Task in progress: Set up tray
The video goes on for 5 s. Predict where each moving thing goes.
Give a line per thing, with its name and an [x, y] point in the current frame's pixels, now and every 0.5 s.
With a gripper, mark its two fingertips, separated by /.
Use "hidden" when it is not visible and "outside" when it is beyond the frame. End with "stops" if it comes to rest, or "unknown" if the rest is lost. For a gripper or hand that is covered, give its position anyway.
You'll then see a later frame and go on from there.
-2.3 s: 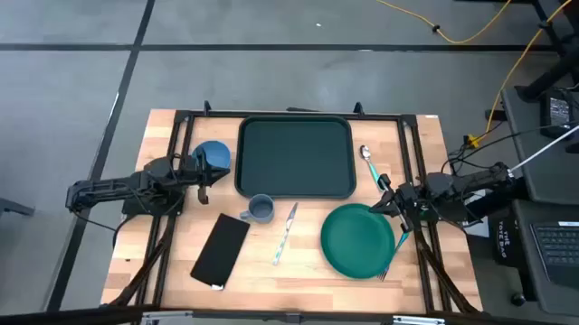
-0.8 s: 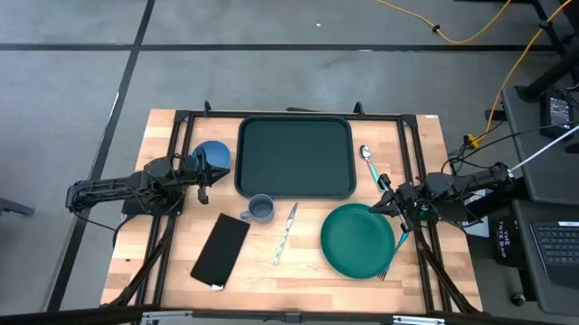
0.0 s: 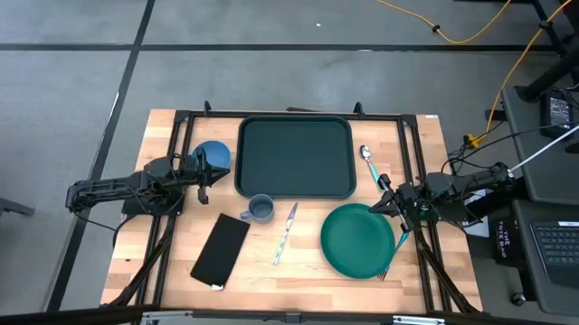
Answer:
robot's left gripper: [230, 171]/[230, 172] [230, 171]/[230, 172] [230, 171]/[230, 172] [230, 170]/[230, 170] [229, 166]/[229, 166] [230, 170]/[230, 170] [235, 165]/[235, 165] [242, 161]/[242, 161] [242, 165]/[242, 165] [241, 167]/[241, 167] [239, 177]/[239, 177]
robot's right gripper: [370, 212]/[369, 211] [370, 212]/[369, 211] [370, 212]/[369, 211] [368, 208]/[368, 207] [362, 195]/[362, 195] [358, 189]/[358, 189] [359, 172]/[359, 172] [350, 162]/[351, 162] [336, 165]/[336, 164] stops

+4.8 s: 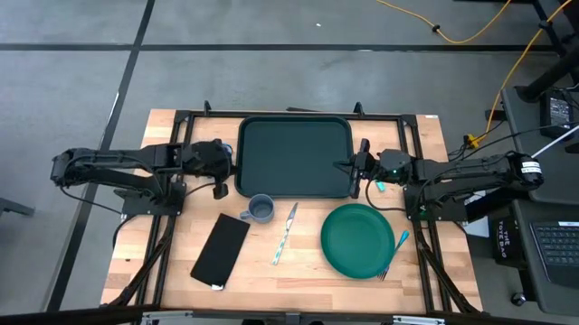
robot's left gripper: [241, 172]/[241, 172] [241, 190]/[241, 190] [239, 204]/[239, 204] [240, 209]/[240, 210] [240, 205]/[241, 210] [241, 199]/[243, 210] [242, 205]/[244, 217] [243, 210]/[244, 222] [247, 212]/[248, 222] [246, 211]/[246, 219] [246, 212]/[246, 216]

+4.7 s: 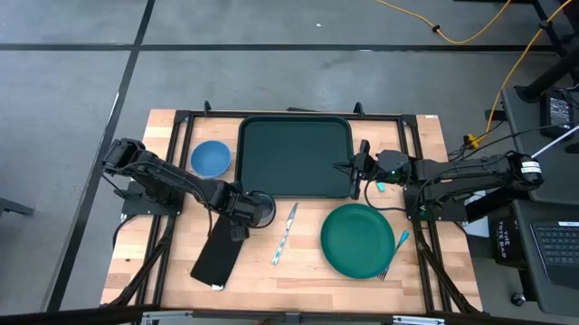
grey-blue mug: [260, 209] [260, 209] [262, 207] [266, 195] [265, 167] [265, 144] [264, 130] [257, 126] [262, 124] stops
robot's left gripper: [245, 212]/[246, 218] [246, 211]/[246, 213] [246, 213]/[246, 215] [250, 197]/[250, 199] [251, 162]/[251, 164] [252, 145]/[252, 147] [249, 129]/[249, 131] [243, 127]/[243, 128] [248, 123]/[248, 124] stops
robot's right gripper: [333, 166]/[333, 166] [333, 167]/[333, 167] [333, 167]/[334, 167] [333, 167]/[333, 166] [333, 166]/[333, 165] [327, 167]/[327, 167] [324, 162]/[324, 162] [325, 156]/[325, 155] [326, 153]/[326, 152] stops

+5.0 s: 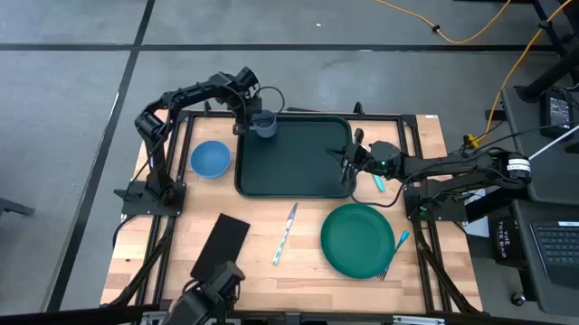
robot's left gripper: [250, 122]/[250, 124] [249, 123]/[249, 125] [251, 121]/[251, 124] [254, 120]/[254, 126] [252, 115]/[252, 123] [250, 103]/[250, 112] [253, 103]/[254, 108] [259, 132]/[259, 132] [262, 168]/[262, 168] [264, 184]/[264, 184] [264, 188]/[264, 188]
robot's right gripper: [325, 150]/[325, 150] [325, 149]/[325, 149] [325, 149]/[325, 149] [325, 149]/[325, 149] [325, 149]/[325, 149] [325, 149]/[325, 149] [325, 150]/[325, 149] [325, 152]/[326, 151] [325, 153]/[325, 153] [329, 181]/[329, 180] [336, 226]/[336, 226]

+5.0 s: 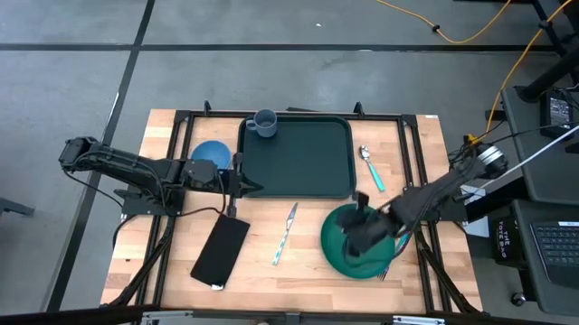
green plate: [357, 240] [357, 240] [357, 240] [357, 240] [357, 240] [358, 240] [360, 238] [364, 239] [362, 241] [357, 235] [349, 211]
robot's right gripper: [336, 226]/[336, 226] [344, 268]/[344, 268] [357, 274]/[358, 271] [356, 279]/[359, 270] [357, 277]/[360, 269] [355, 279]/[358, 270] [358, 278]/[360, 272] [357, 276]/[357, 275] [350, 278]/[351, 277] [353, 269]/[353, 269] [347, 249]/[347, 249]

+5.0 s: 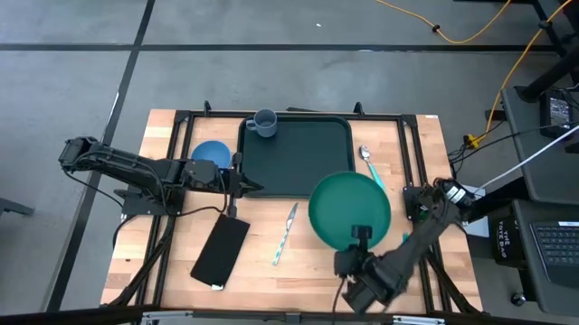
green plate: [349, 211] [314, 195] [300, 186] [286, 178] [272, 169] [271, 167] stops
robot's left gripper: [264, 188]/[264, 188] [264, 188]/[264, 189] [260, 199]/[260, 200] [259, 205]/[259, 205] [259, 205]/[259, 205] [259, 205]/[259, 205] [259, 205]/[259, 205] [259, 205]/[259, 205] [259, 207]/[259, 207] [260, 203]/[259, 204] [261, 191]/[261, 191]
robot's right gripper: [347, 249]/[347, 249] [320, 233]/[320, 232] [302, 220]/[302, 219] [293, 202]/[293, 201] [286, 197]/[286, 197] [285, 195]/[285, 194] [285, 193]/[285, 192] [283, 190]/[282, 188] [285, 191]/[284, 188] [304, 181]/[304, 181] [321, 179]/[321, 179]

